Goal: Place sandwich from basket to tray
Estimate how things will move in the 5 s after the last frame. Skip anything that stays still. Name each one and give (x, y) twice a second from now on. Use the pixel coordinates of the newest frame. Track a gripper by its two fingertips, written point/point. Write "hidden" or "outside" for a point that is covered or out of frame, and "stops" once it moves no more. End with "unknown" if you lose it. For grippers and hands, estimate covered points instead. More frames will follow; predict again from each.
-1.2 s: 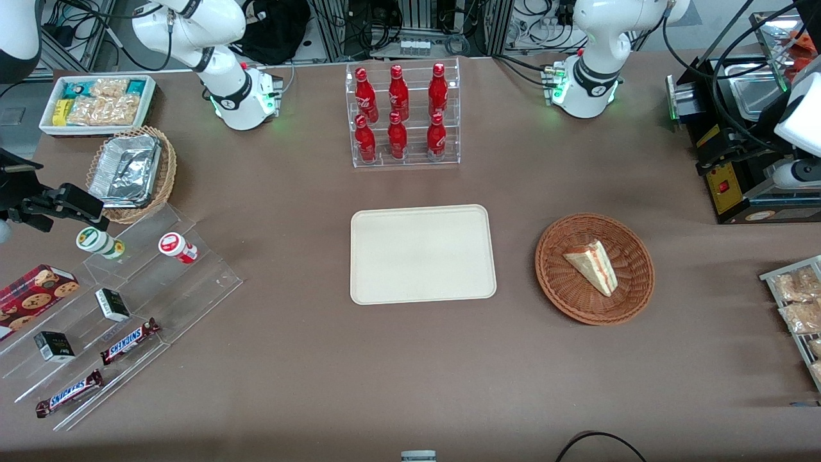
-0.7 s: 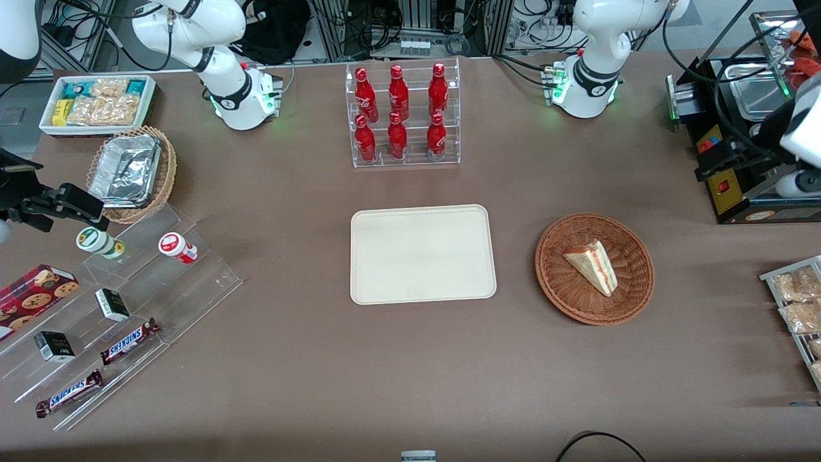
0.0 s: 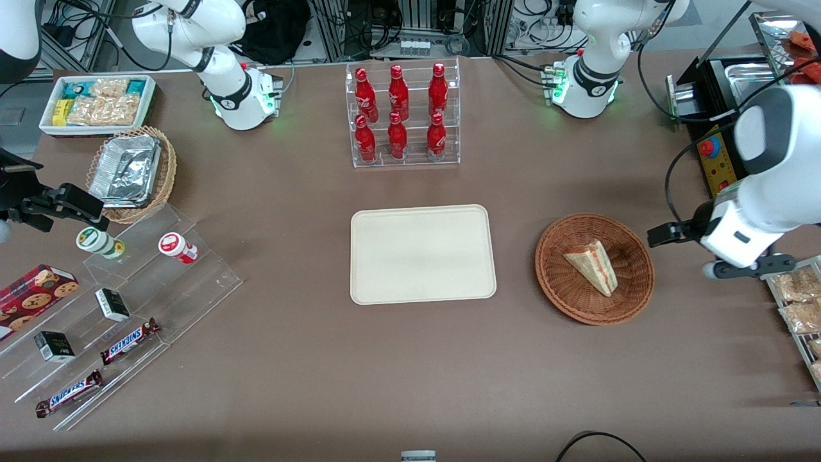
triangular sandwich: (594, 266) (594, 266) (594, 266) (594, 267) (598, 272) (617, 267) (551, 265) (495, 261) (459, 256) (425, 252) (422, 253)
gripper: (652, 243)/(695, 237) (603, 255)/(637, 241) (585, 256)/(612, 237) (577, 257)/(597, 243) (590, 260)/(594, 257) (617, 248)/(621, 245) (540, 239)/(545, 237) (460, 234)/(465, 233) (425, 230)/(430, 230) (423, 228)/(427, 228) (413, 233)/(427, 233)

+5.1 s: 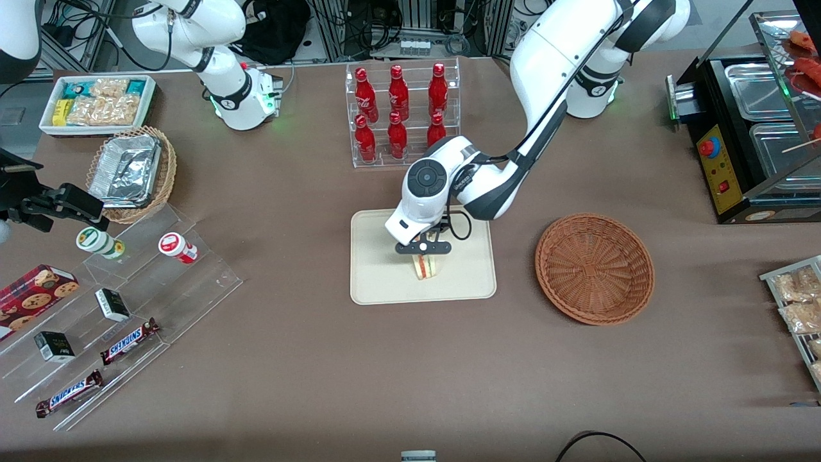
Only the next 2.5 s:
gripper: (411, 234)/(429, 233) (428, 222)/(466, 217) (528, 220)/(571, 206) (635, 189)/(685, 179) (673, 171)/(726, 165) (671, 171)/(725, 169)

